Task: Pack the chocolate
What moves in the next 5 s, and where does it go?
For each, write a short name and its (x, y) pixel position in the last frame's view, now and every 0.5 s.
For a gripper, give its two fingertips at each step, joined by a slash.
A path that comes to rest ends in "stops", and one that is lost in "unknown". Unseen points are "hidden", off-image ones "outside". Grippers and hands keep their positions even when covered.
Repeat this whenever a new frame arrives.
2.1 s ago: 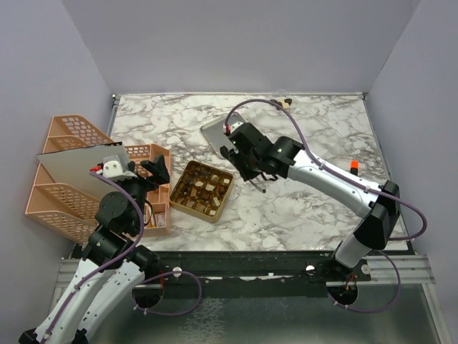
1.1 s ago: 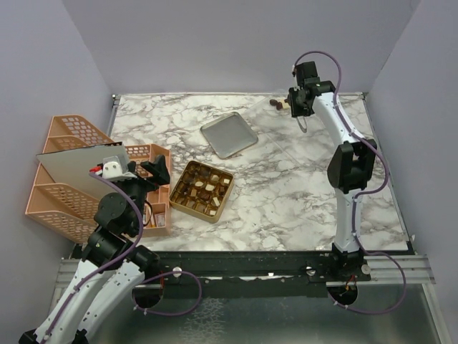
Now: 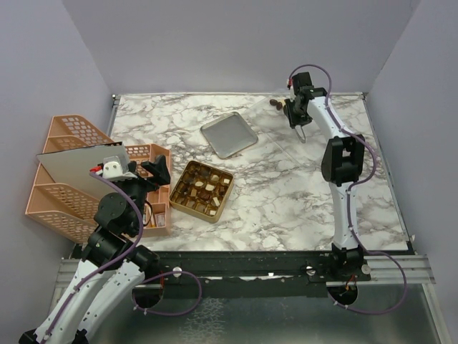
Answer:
black-tipped metal tongs: (295, 124) (292, 125) (291, 124) (290, 123) (290, 122) (292, 128) (296, 133) (268, 145) (245, 154) stops
robot's left gripper: (135, 160)/(163, 155) (135, 160)/(163, 155) (135, 160)/(163, 155) (135, 160)/(163, 155) (135, 160)/(163, 155) (135, 161)/(162, 155) (135, 161)/(163, 155) (174, 143)/(199, 140) (209, 135)/(229, 130) (211, 139)/(230, 135) (205, 144)/(224, 140)
robot's right gripper: (294, 127)/(300, 126) (291, 126)/(298, 125) (290, 127)/(296, 126) (288, 124)/(295, 123) (288, 124)/(293, 123) (292, 134)/(296, 133) (294, 135)/(299, 134) (266, 144)/(271, 143) (239, 163)/(243, 160) (241, 160)/(245, 157) (245, 158)/(250, 156)

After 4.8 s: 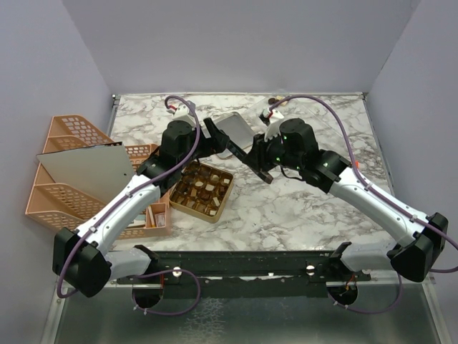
black-tipped metal tongs: (245, 157) (246, 152) (246, 156) (247, 154) (250, 148) (258, 137) (276, 113) (280, 106) (278, 106) stops
robot's left gripper: (208, 140)/(227, 136) (203, 149)/(222, 145) (207, 135)/(227, 131) (210, 146)/(230, 143) (199, 142)/(222, 140) (177, 155)/(203, 156) (168, 160)/(194, 161) (164, 159)/(191, 159) stops
robot's right gripper: (244, 159)/(248, 157) (246, 155)/(250, 153) (244, 160)/(248, 158) (245, 158)/(250, 156) (247, 157)/(252, 155) (260, 134)/(266, 133) (281, 110)/(287, 109) (281, 111)/(287, 110) (279, 113)/(285, 112) (277, 113)/(284, 112) (276, 111)/(283, 110)

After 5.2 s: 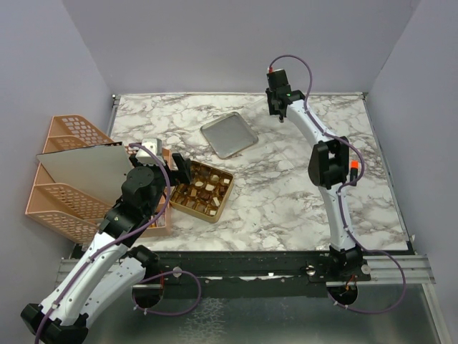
black-tipped metal tongs: (276, 106) (276, 113) (280, 117) (281, 118) (270, 128) (250, 145) (235, 178) (228, 200) (227, 208) stops
robot's left gripper: (161, 158)/(188, 158) (161, 158)/(188, 158) (159, 158)/(186, 157) (157, 158)/(185, 157) (155, 157)/(183, 156) (150, 158)/(178, 155) (141, 159)/(170, 154) (137, 159)/(165, 153) stops
robot's right gripper: (276, 111)/(282, 110) (278, 116)/(282, 115) (281, 119)/(285, 118) (282, 119)/(286, 118) (280, 120)/(284, 120) (255, 140)/(259, 139) (235, 180)/(238, 178) (228, 205)/(231, 201) (228, 209)/(232, 206) stops

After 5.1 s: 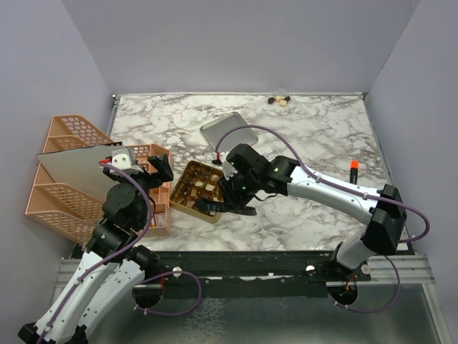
black-tipped metal tongs: (225, 207) (226, 199) (230, 184) (255, 143) (282, 116) (290, 107) (288, 110) (287, 113) (288, 118) (288, 125) (280, 133)
robot's right gripper: (225, 209)/(230, 205) (226, 208)/(231, 204) (226, 187)/(232, 183) (256, 138)/(262, 136) (281, 119)/(287, 118) (289, 111)/(294, 110) (286, 111)/(293, 110) (284, 116)/(291, 115) (285, 117)/(289, 116) (289, 124)/(293, 124) (282, 132)/(286, 132)

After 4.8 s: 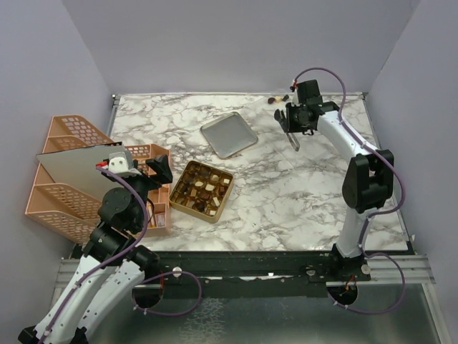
black-tipped metal tongs: (288, 130) (265, 139) (238, 171) (224, 189) (213, 204) (213, 207) (213, 208) (213, 207) (217, 192) (223, 171) (253, 139)
robot's right gripper: (286, 131)/(290, 131) (265, 141)/(269, 140) (236, 179)/(239, 177) (220, 203)/(223, 200) (212, 206)/(216, 203) (212, 210)/(217, 206) (213, 211)/(218, 206) (213, 210)/(219, 205) (210, 202)/(215, 197) (222, 174)/(228, 170) (255, 135)/(262, 133)

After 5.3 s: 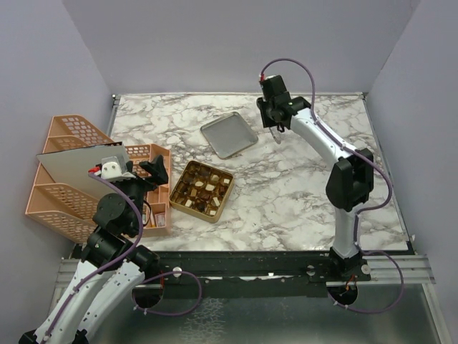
black-tipped metal tongs: (269, 122) (277, 114) (275, 117) (274, 120) (274, 118) (275, 115) (276, 118) stops
robot's right gripper: (267, 122)/(274, 120) (275, 115)/(282, 114) (274, 119)/(280, 118) (273, 122)/(279, 121) (273, 118)/(279, 117) (275, 117)/(279, 116) (274, 120)/(279, 119) stops

